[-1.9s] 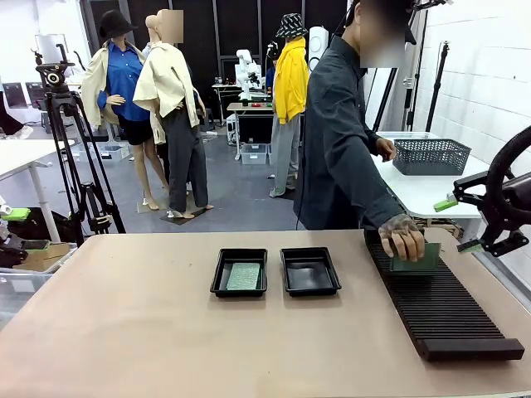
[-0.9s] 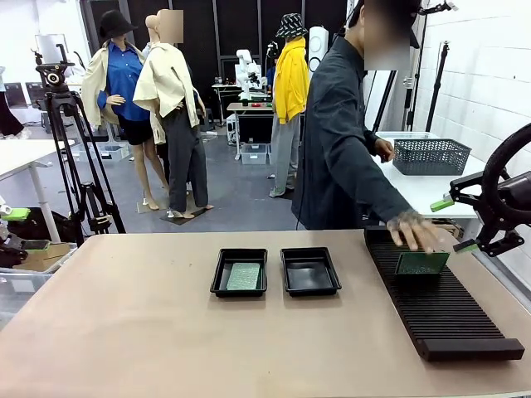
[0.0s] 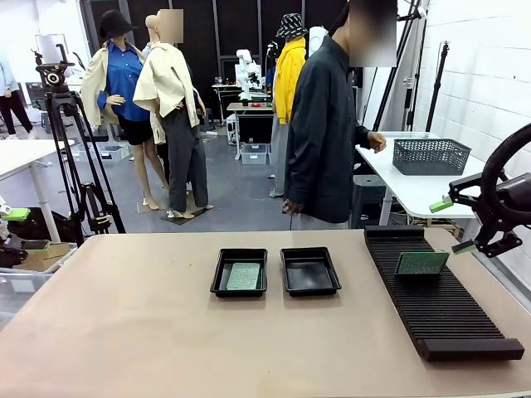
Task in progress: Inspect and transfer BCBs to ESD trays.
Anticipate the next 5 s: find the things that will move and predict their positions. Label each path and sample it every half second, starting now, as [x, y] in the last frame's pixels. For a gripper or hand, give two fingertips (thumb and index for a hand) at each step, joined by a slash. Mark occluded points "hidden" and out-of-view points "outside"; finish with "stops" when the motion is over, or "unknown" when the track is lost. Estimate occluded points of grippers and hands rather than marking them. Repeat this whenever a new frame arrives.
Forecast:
hand on the right: [295, 211]/[290, 216] [306, 212]/[301, 217] [321, 210]/[317, 215] [388, 149]/[387, 155] [427, 147]/[428, 154] [436, 156]/[440, 163] [438, 141]/[440, 147] [436, 111]/[434, 116] [436, 119]/[439, 125] [436, 119]/[439, 125] [432, 110]/[441, 105]
hand on the left: [381, 144]/[382, 150] [377, 144]/[379, 150] [377, 136]/[379, 142] [379, 130]/[382, 135] outside outside outside outside [421, 110]/[428, 114] [421, 110]/[428, 114] [419, 106]/[426, 109]
robot's left gripper: [29, 216]/[47, 244] [29, 216]/[47, 244] [29, 216]/[47, 244] [29, 216]/[47, 244] [30, 216]/[48, 245] [89, 211]/[96, 241] [164, 220]/[153, 245] [210, 249]/[188, 267] [226, 271]/[198, 281] [231, 278]/[200, 283] [232, 280]/[202, 282]
robot's right gripper: [454, 251]/[433, 212] [433, 249]/[419, 212] stops

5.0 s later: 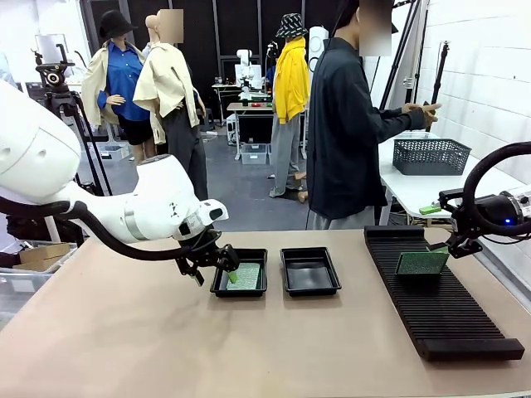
black plastic tray: [240, 272] [240, 272] [240, 272] [241, 272] [242, 275] [242, 276] [239, 275] [220, 273] [194, 274] [166, 276] [139, 278]
green circuit board: [243, 277] [243, 277] [243, 277] [244, 277] [245, 280] [245, 281] [242, 280] [224, 278] [199, 279] [172, 281] [146, 284]
hand on the right: [432, 110]/[441, 105] [432, 112]/[438, 111] [431, 114]/[436, 117] [431, 114]/[436, 117] [432, 111]/[439, 115] [432, 109]/[437, 115] [432, 110]/[437, 117] [434, 111]/[440, 117] [428, 107]/[434, 114] [419, 105]/[424, 113] [418, 112]/[423, 118]
hand on the left: [419, 106]/[426, 109] [420, 107]/[428, 109] [421, 108]/[429, 109] [421, 108]/[429, 109] [422, 107]/[429, 109] [422, 106]/[429, 107] [421, 106]/[427, 106] [417, 105]/[422, 106] [415, 104]/[421, 105] [414, 103]/[421, 103] [410, 108]/[416, 111]
robot's left gripper: [232, 280]/[202, 282] [238, 279]/[209, 281] [234, 277]/[211, 279] [229, 277]/[217, 278] [220, 279]/[219, 279] [221, 279]/[220, 279] [220, 278]/[219, 278] [201, 273]/[200, 273] [176, 279]/[175, 279] [145, 277]/[144, 277] [119, 281]/[118, 281]

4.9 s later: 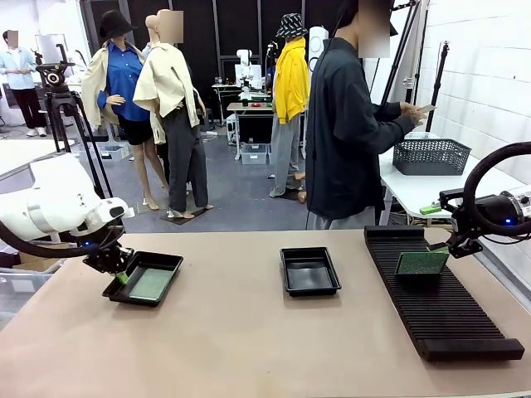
black plastic tray: [144, 278] [119, 280] [102, 280] [92, 279] stops
green circuit board: [151, 284] [127, 285] [111, 284] [101, 283] [97, 283] stops
small thin circuit board: [424, 110] [408, 123] [403, 129] [402, 132] hidden hidden hidden hidden hidden hidden hidden
hand on the right: [420, 110]/[425, 116] [412, 121]/[417, 126] [405, 124]/[409, 129] [401, 136]/[403, 142] [374, 171]/[372, 178] [326, 213]/[323, 219] [311, 211]/[308, 217] [320, 211]/[317, 217] [335, 209]/[331, 215] [344, 210]/[340, 216] [351, 211]/[348, 217]
hand on the left: [412, 106]/[418, 109] [402, 118]/[407, 120] outside outside [374, 127]/[376, 133] outside outside outside outside outside outside
robot's left gripper: [123, 280]/[122, 280] [97, 281]/[96, 281] [80, 283]/[79, 283] [72, 285]/[71, 285] [65, 285]/[64, 286] [73, 280]/[64, 284] [80, 264]/[59, 275] [76, 253]/[49, 269] stops

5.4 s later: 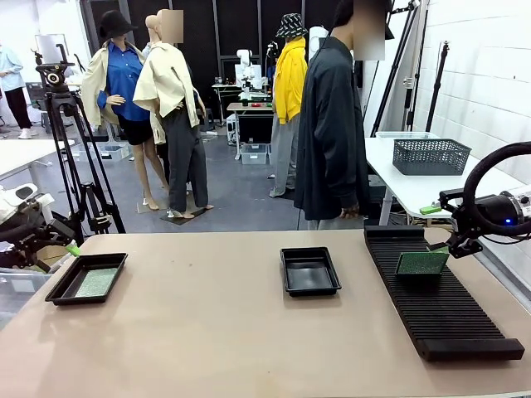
robot's left gripper: [77, 254]/[50, 269] [74, 244]/[49, 263] [46, 207]/[38, 241] [41, 203]/[46, 238] [34, 209]/[45, 240] stops
robot's right gripper: [430, 249]/[422, 214] [430, 249]/[422, 214] [430, 249]/[422, 214] [430, 249]/[422, 214] [430, 249]/[422, 214] [430, 249]/[422, 214] [430, 249]/[422, 214] [415, 227]/[407, 200] [416, 228]/[413, 225] [413, 223]/[419, 240] [425, 236]/[438, 257]

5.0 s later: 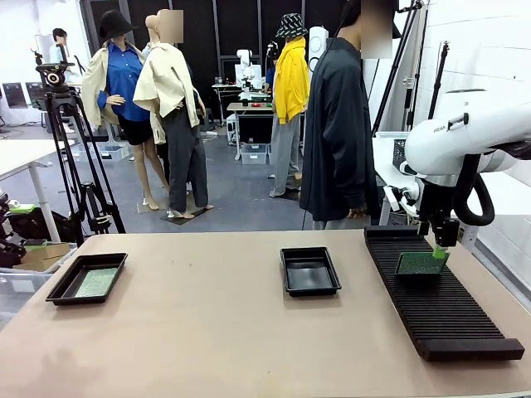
green circuit board: [422, 263] [422, 263] [422, 263] [422, 263] [422, 263] [422, 263] [419, 260] [418, 255] [415, 247] [409, 238] [391, 230]
robot's right gripper: [425, 236]/[438, 257] [424, 243]/[436, 265] [423, 253]/[434, 275] [425, 251]/[436, 273] [426, 250]/[436, 270] [426, 254]/[431, 265] [427, 257]/[428, 259] [426, 254]/[426, 254] [427, 244]/[427, 244] [428, 232]/[428, 233] [399, 231]/[398, 231]

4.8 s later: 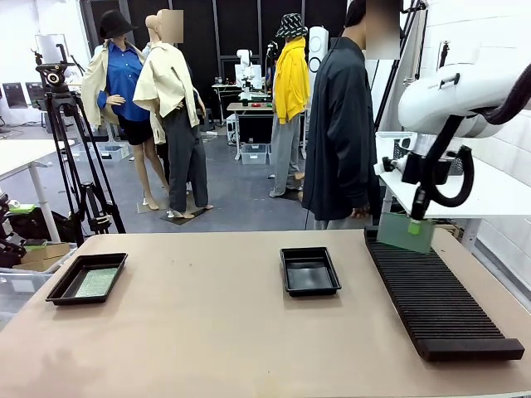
green circuit board: [405, 233] [371, 226] [348, 236] [328, 245] [316, 254] [303, 262] [302, 262] [302, 262] [302, 264] [303, 269] [305, 270]
robot's right gripper: [417, 233]/[417, 233] [376, 227]/[374, 227] [347, 237]/[346, 237] [328, 242]/[327, 242] [314, 251]/[313, 251] [305, 260]/[304, 259] [303, 260]/[302, 259] [303, 259]/[302, 259] [304, 262]/[303, 262] [306, 266]/[303, 265] [316, 262]/[296, 254]

